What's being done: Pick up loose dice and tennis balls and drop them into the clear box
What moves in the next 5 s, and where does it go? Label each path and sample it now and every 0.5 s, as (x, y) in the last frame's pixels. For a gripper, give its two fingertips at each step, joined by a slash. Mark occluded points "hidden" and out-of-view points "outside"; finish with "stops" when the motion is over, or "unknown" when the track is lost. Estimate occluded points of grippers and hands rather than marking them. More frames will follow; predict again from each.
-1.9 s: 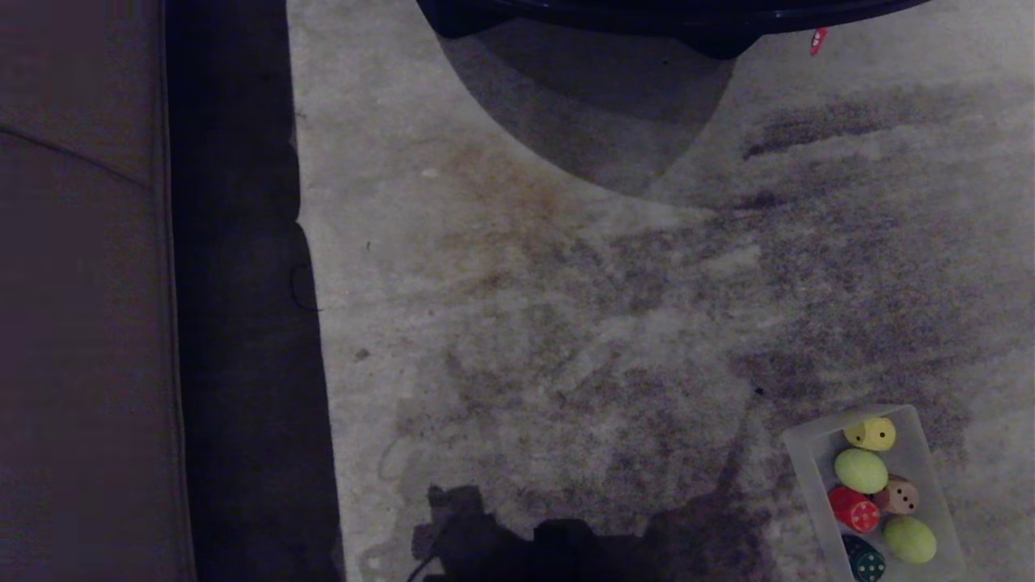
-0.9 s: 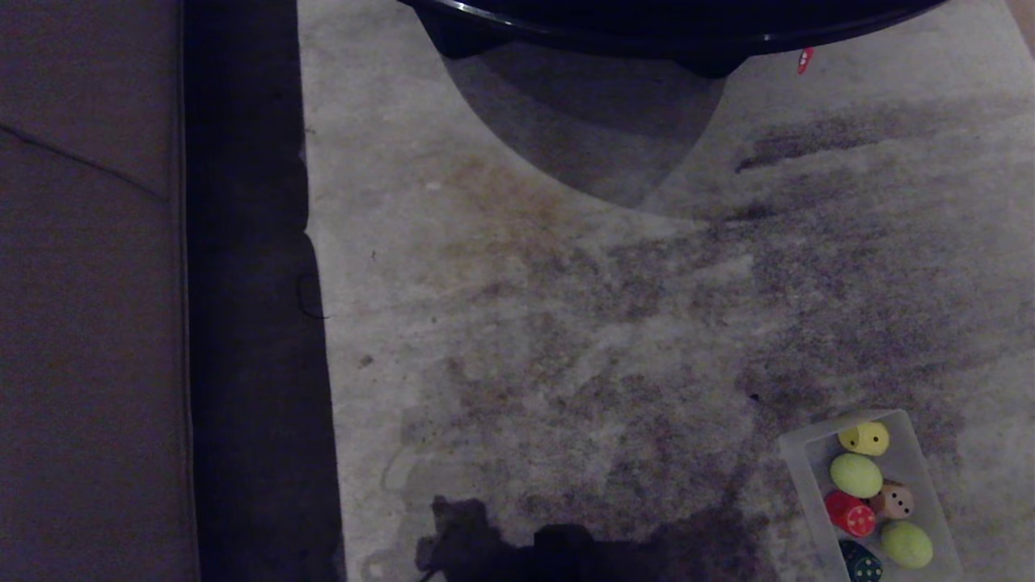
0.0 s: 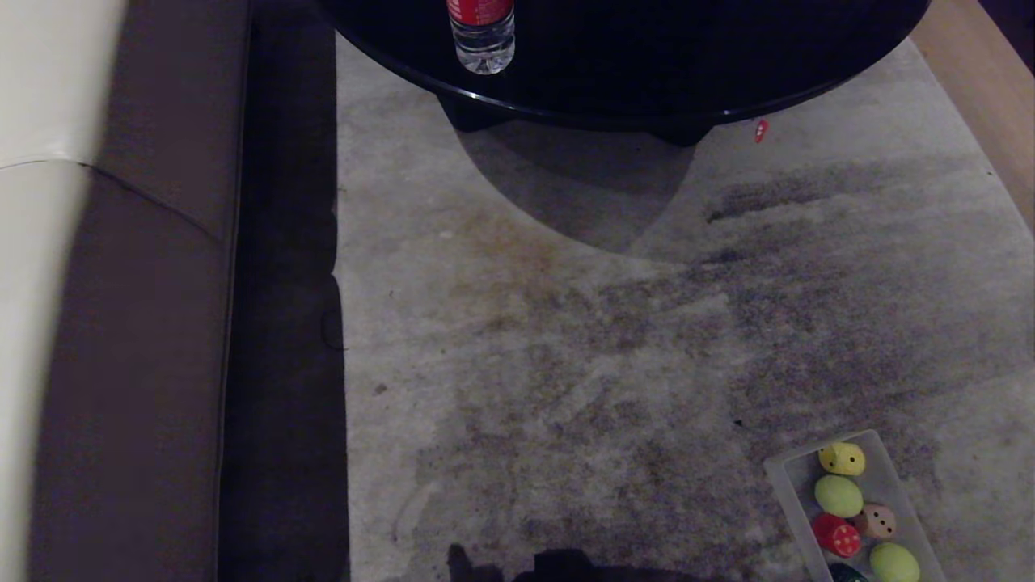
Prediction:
clear box of dice and balls: (859, 532) (857, 533) (877, 538) (898, 543) (919, 548) (915, 544) (912, 542) (904, 532) (872, 488) (872, 489) (870, 480)

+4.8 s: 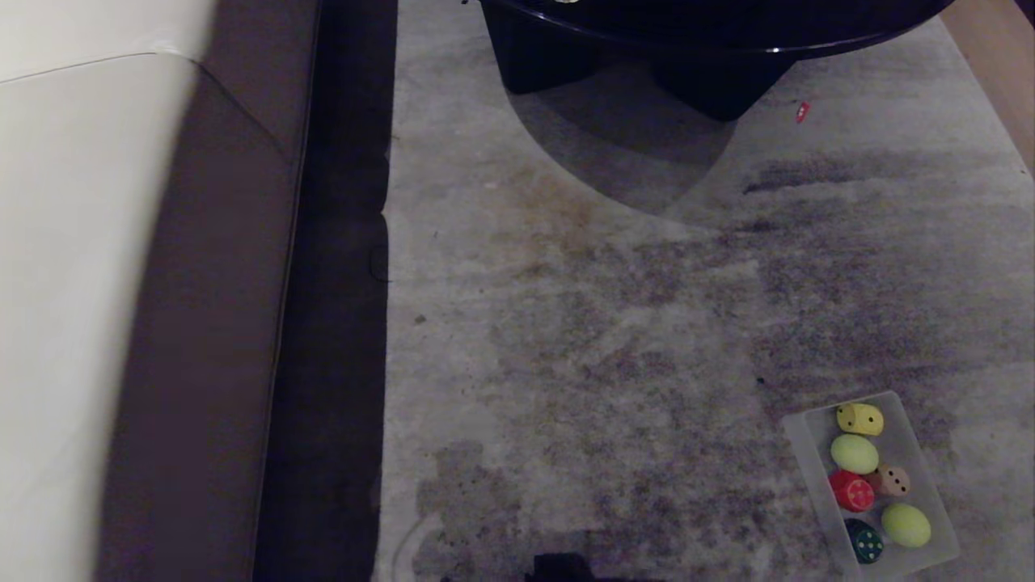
translucent plastic lid: hidden hidden hidden hidden hidden (986, 394) (965, 373) (932, 398) (909, 447) (896, 459) (887, 460)
robot's right gripper: outside outside outside outside outside (895, 377)/(897, 377) (882, 349)/(884, 349) (884, 400)/(885, 399) (868, 454)/(869, 454) (855, 473)/(856, 473) (840, 476)/(841, 475)

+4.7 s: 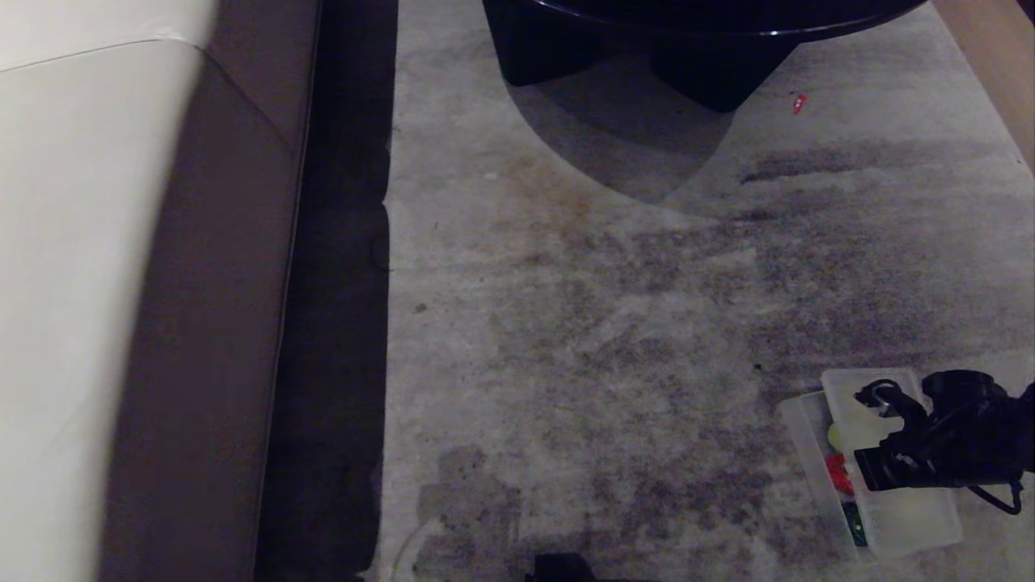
translucent plastic lid: (891, 459) (884, 460) (880, 462) (877, 462) (877, 462) (877, 462) (877, 463) (882, 474) stops
robot's right gripper: (850, 470)/(851, 470) (842, 479)/(843, 479) (841, 490)/(860, 482) (819, 462)/(858, 453) (793, 384)/(831, 389) (804, 362)/(805, 362) (802, 365)/(803, 365) (807, 393)/(808, 393) (807, 400)/(808, 400) (812, 379)/(813, 379) (861, 410)/(862, 411)

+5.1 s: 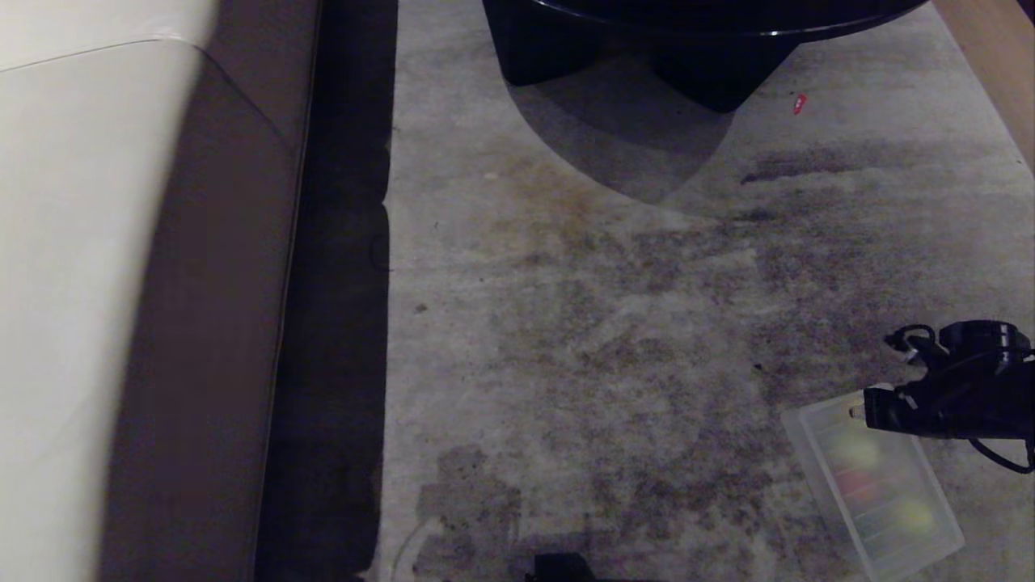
translucent plastic lid: (880, 479) (880, 479) (880, 479) (880, 479) (880, 479) (879, 479) (886, 486) (902, 500) stops
robot's right gripper: (858, 413)/(859, 413) (833, 441)/(834, 441) (819, 465)/(820, 465) (820, 467)/(821, 468) (820, 463)/(820, 463) (819, 461)/(820, 461) (822, 460)/(823, 461) (822, 463)/(823, 463) (840, 448)/(841, 448) (924, 442)/(926, 442) (995, 493)/(997, 494)

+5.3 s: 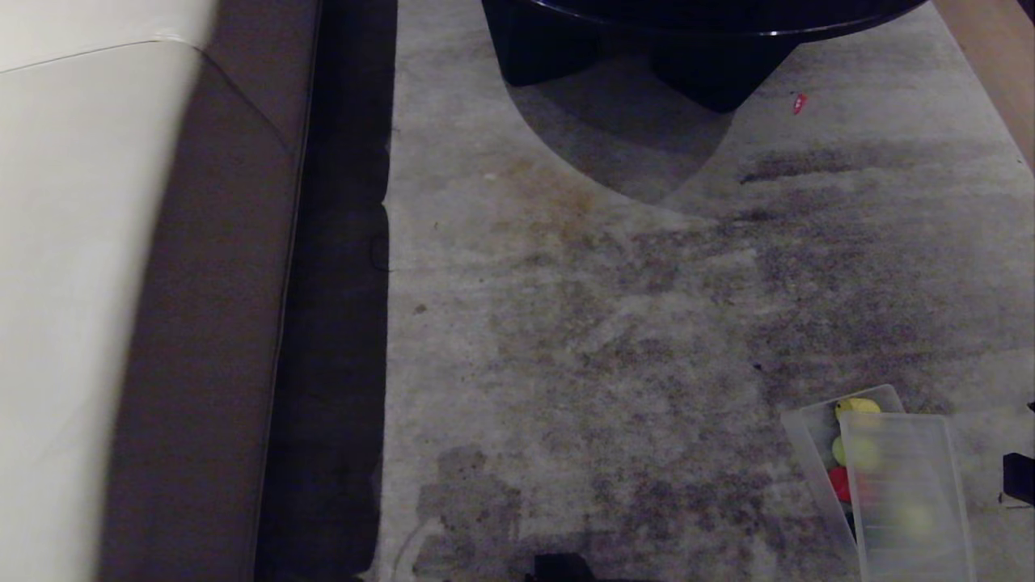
robot's right gripper: (1010, 504)/(1012, 504) (1013, 457)/(1014, 458) (973, 447)/(975, 448) (946, 444)/(947, 444) (929, 432)/(930, 432) (967, 449)/(969, 449) (973, 526)/(974, 526) (994, 575)/(996, 576) outside outside outside

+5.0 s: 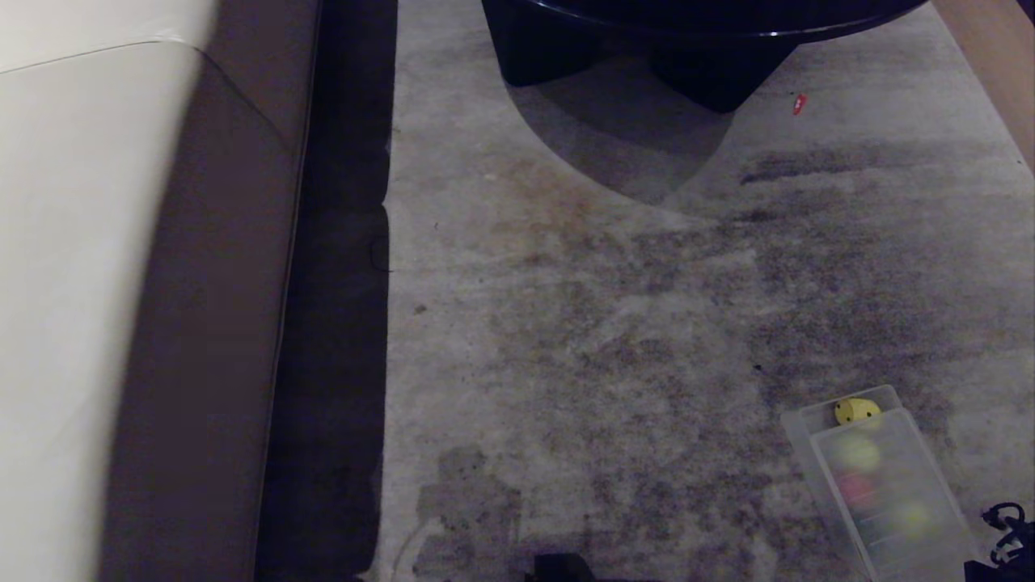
translucent plastic lid: (898, 506) (884, 486) (880, 479) stops
robot's right gripper: outside outside outside outside (984, 543)/(985, 544) (966, 429)/(967, 429) (960, 474)/(962, 474) outside outside outside outside

